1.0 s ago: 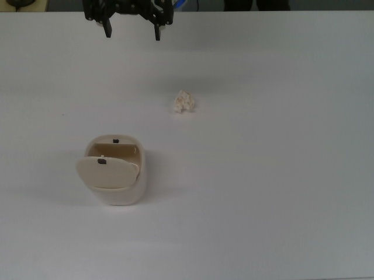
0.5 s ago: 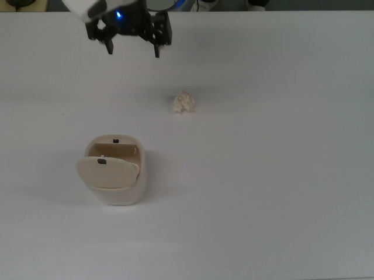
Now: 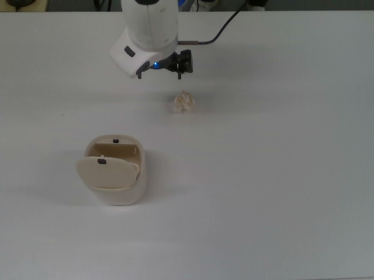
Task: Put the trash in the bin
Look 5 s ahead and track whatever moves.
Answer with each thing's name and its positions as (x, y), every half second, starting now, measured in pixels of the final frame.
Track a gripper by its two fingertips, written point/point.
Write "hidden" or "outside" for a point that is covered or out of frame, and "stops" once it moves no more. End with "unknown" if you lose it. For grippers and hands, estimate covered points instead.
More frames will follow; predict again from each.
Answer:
crumpled white paper ball: (184, 102) (184, 102) (184, 102) (184, 102) (162, 100) (115, 108) (105, 125) hidden hidden hidden hidden
gripper: (142, 76)/(178, 76) (145, 81)/(179, 79) (163, 93)/(194, 87) (173, 101)/(191, 97) (157, 100)/(169, 99) (108, 106)/(122, 106) (95, 129)/(115, 130) (96, 128)/(138, 128) (89, 61)/(134, 63) (88, 22)/(134, 24) (91, 26)/(136, 28)

